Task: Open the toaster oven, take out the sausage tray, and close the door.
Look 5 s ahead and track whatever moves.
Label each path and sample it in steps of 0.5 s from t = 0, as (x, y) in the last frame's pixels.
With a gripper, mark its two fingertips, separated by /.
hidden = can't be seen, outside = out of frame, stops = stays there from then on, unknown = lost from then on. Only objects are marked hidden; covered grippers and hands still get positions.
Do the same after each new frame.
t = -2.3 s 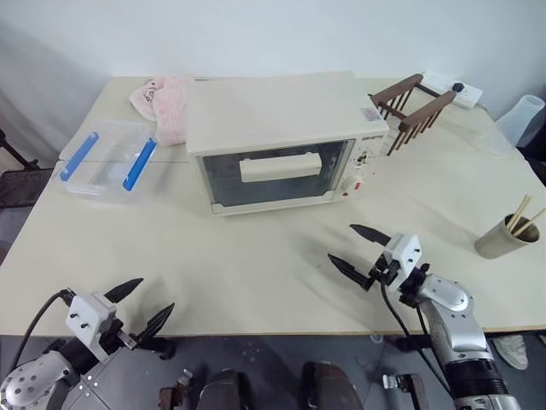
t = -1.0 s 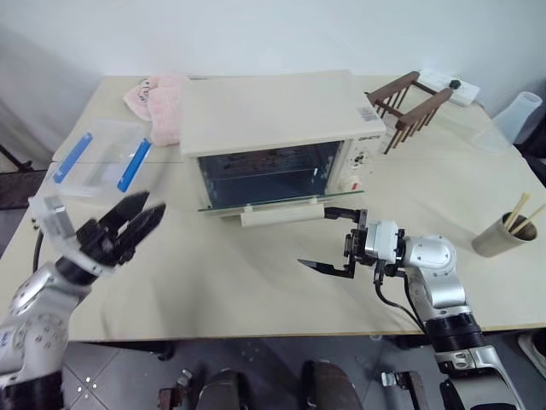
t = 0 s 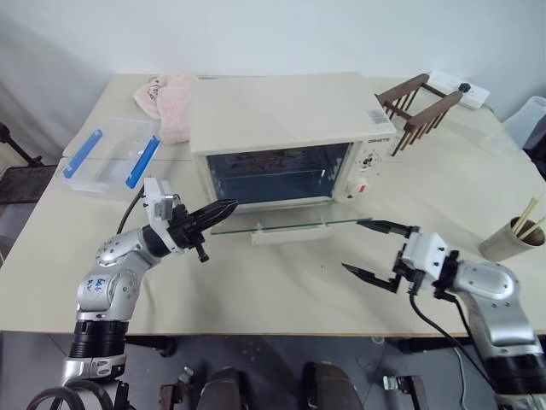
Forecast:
glass oven door with white handle: (282, 218) (278, 233) (274, 242) (271, 242) (270, 243) (267, 242) (262, 241) (266, 238) (268, 237) stops
metal baking tray: (276, 149) (270, 149) (268, 150) (263, 150) (263, 151) (261, 157) (257, 166) (264, 186) (274, 203) (279, 209) (277, 213)
red sausage: hidden hidden hidden hidden hidden hidden (234, 170) (241, 182) (248, 200) (253, 207) (250, 212)
red sausage: hidden hidden hidden hidden hidden hidden (281, 179) (289, 196) (301, 213) (308, 218) (307, 220)
left gripper: (235, 200)/(238, 202) (234, 219)/(237, 222) (218, 224)/(228, 234) (192, 222)/(214, 244) (194, 218)/(216, 243) (200, 200)/(222, 225) (205, 172)/(225, 198) (201, 161)/(223, 183) (199, 172)/(220, 190) (206, 200)/(212, 207) (214, 210)/(217, 215)
right gripper: (357, 222)/(341, 263) (351, 191)/(331, 233) (313, 163)/(292, 200) (281, 162)/(270, 176) (272, 164)/(270, 170) (270, 173)/(271, 177) (269, 185)/(270, 190) (277, 205)/(279, 210) (289, 222)/(293, 228) (298, 228)/(302, 235) (300, 230)/(302, 239)

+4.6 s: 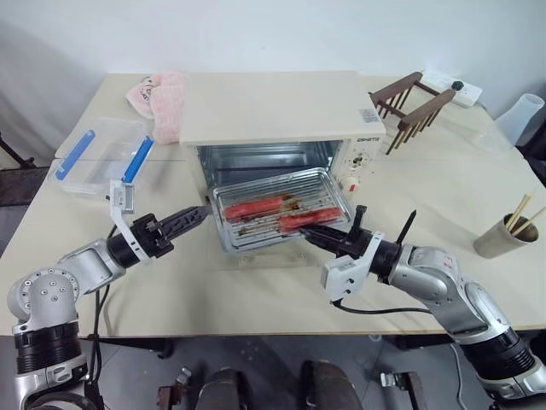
glass oven door with white handle: (270, 237) (270, 237) (269, 237) (269, 237) (269, 237) (269, 237) (271, 236) (272, 224) (271, 184) (276, 174) (285, 174)
metal baking tray: (280, 209) (276, 214) (272, 218) (262, 222) (210, 255) (134, 273) (123, 252) (114, 231) (117, 229) (156, 243) (215, 264)
red sausage: (253, 208) (250, 214) (246, 220) (241, 226) (193, 263) (105, 290) (103, 278) (95, 259) (105, 254) (138, 265) (189, 274)
red sausage: (310, 219) (306, 221) (303, 223) (293, 223) (246, 255) (177, 263) (154, 246) (139, 223) (141, 222) (176, 237) (230, 261)
left gripper: (207, 206)/(211, 211) (216, 211)/(218, 216) (224, 216)/(226, 221) (224, 221)/(226, 226) (169, 256)/(171, 261) (89, 291)/(92, 296) (92, 280)/(95, 284) (87, 262)/(90, 265) (92, 260)/(95, 263) (126, 266)/(128, 270) (180, 269)/(182, 273)
right gripper: (299, 229)/(304, 236) (300, 230)/(302, 239) (301, 231)/(300, 243) (300, 228)/(295, 249) (336, 218)/(331, 261) (358, 242)/(358, 244) (335, 251)/(335, 255) (332, 235)/(332, 239) (340, 180)/(338, 185) (353, 200)/(347, 237) (374, 237)/(366, 281)

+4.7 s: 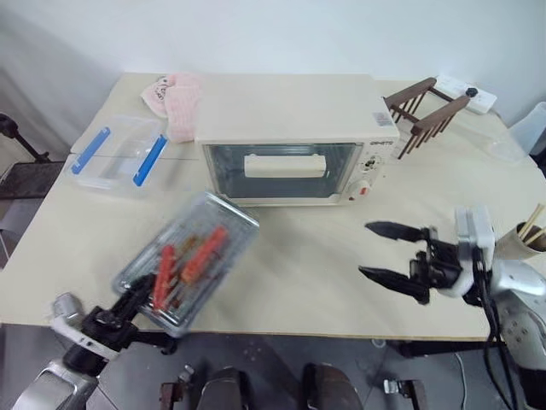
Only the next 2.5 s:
glass oven door with white handle: (280, 173) (289, 174) (298, 174) (305, 175) (293, 174) (283, 173)
metal baking tray: (188, 261) (234, 266) (279, 271) (302, 265) (295, 266) (289, 267)
red sausage: (163, 277) (207, 272) (251, 267) (288, 275) (287, 281) (281, 282)
red sausage: (205, 254) (247, 266) (289, 278) (315, 281) (314, 288) (308, 287)
left gripper: (153, 274)/(155, 278) (198, 266)/(199, 270) (244, 257)/(243, 261) (270, 246)/(267, 251) (238, 238)/(240, 250) (189, 236)/(205, 254)
right gripper: (365, 225)/(358, 268) (379, 245)/(371, 290) (394, 266)/(383, 312) (396, 272)/(385, 318) (389, 265)/(378, 312) (382, 264)/(374, 310)

